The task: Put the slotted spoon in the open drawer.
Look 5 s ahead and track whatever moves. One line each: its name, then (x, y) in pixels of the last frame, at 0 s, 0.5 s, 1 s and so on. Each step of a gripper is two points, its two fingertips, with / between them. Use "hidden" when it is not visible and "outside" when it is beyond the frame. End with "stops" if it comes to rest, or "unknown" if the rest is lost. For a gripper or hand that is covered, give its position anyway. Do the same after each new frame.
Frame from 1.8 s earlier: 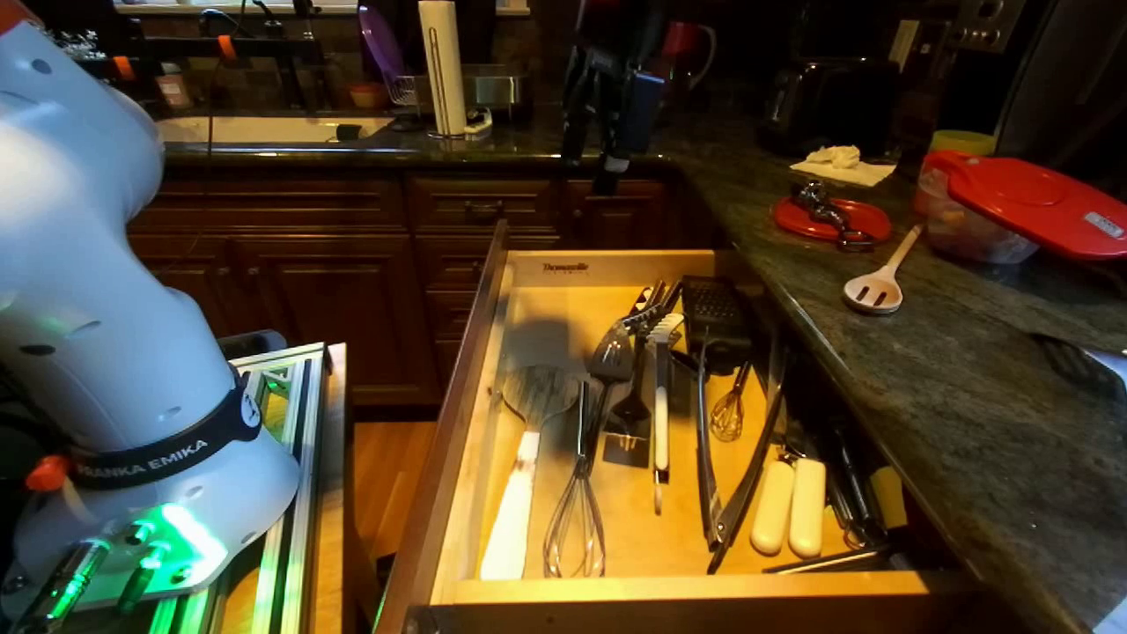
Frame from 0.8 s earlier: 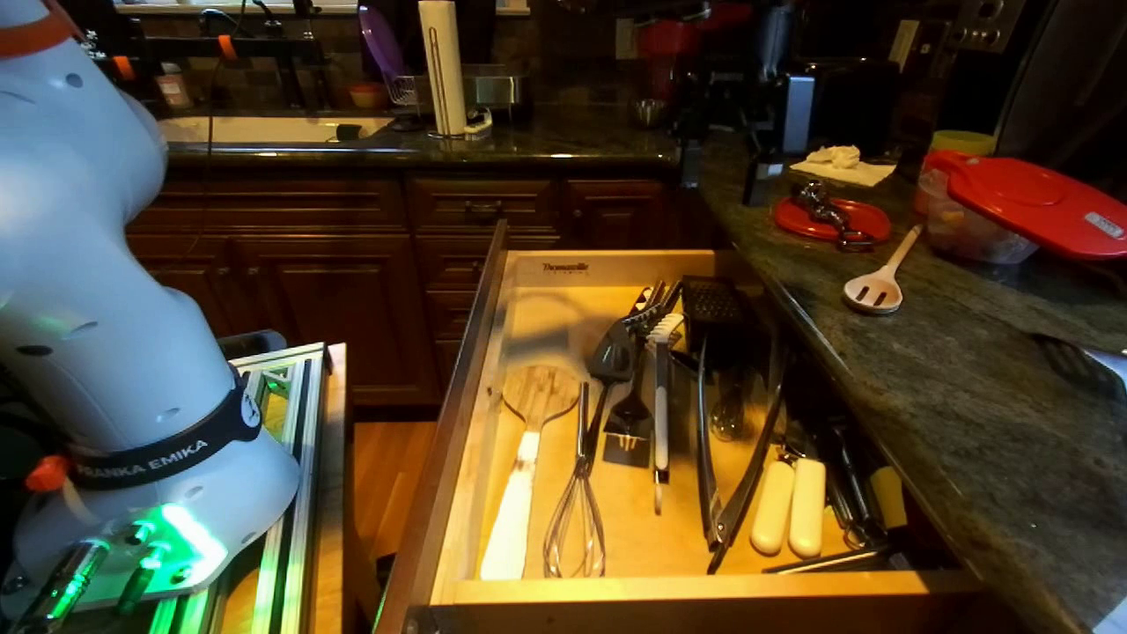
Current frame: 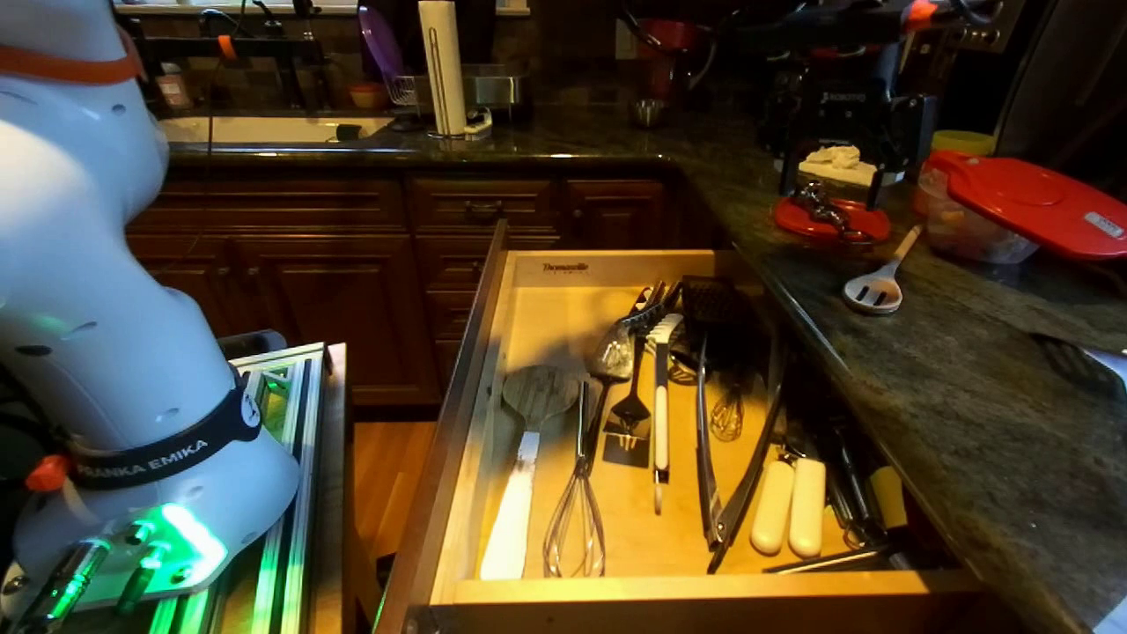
wooden slotted spoon: (882, 276) (882, 276) (882, 276) (882, 276) (882, 276) (882, 276) (878, 275) (862, 280) (864, 282) (851, 281) (777, 269)
gripper: (876, 210)/(794, 197) (902, 234)/(818, 220) (902, 236)/(821, 218) (909, 236)/(827, 220) (930, 267)/(848, 251) (921, 280)/(864, 268) (894, 276)/(880, 272) (878, 284)/(864, 280) (881, 287)/(866, 282) (858, 283)/(842, 277) (757, 259)/(743, 251)

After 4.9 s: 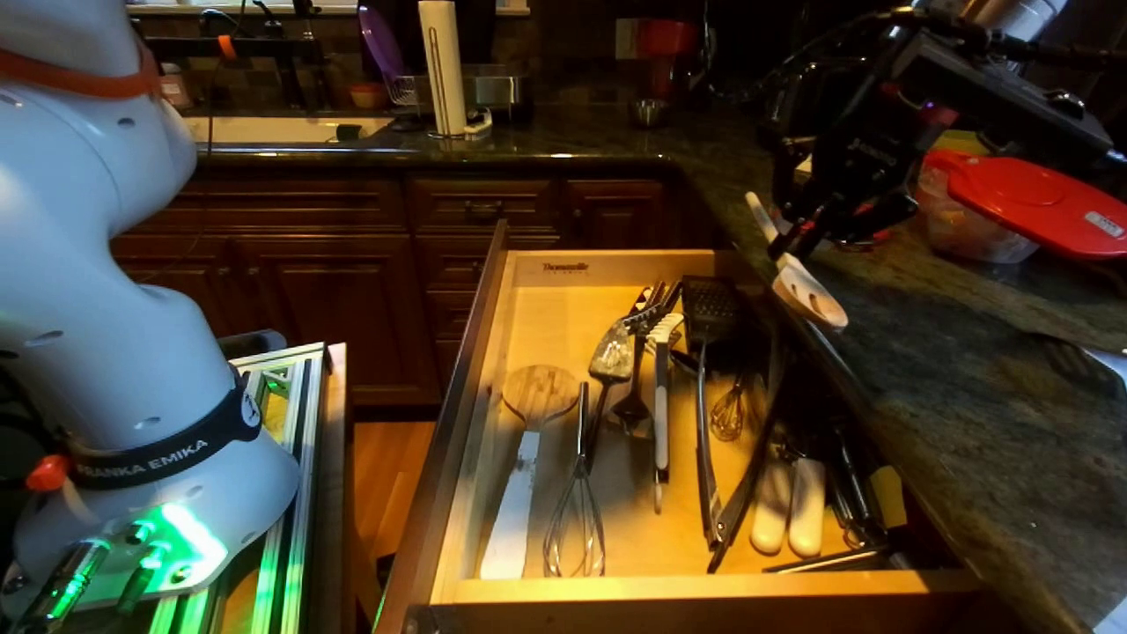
wooden slotted spoon: (796, 271) (725, 263) (708, 297) (696, 333) (683, 370) (705, 378) (715, 378) (727, 386) (727, 393) (731, 403) (733, 403)
gripper: (786, 267)/(772, 260) (714, 255)/(701, 246) (720, 263)/(707, 254) (693, 317)/(680, 309) (693, 358)/(680, 351) (716, 363)/(702, 359) (723, 359)/(710, 356) (732, 372)/(719, 370) (729, 375)/(716, 373) (747, 377)/(700, 371) (718, 351)/(643, 334)

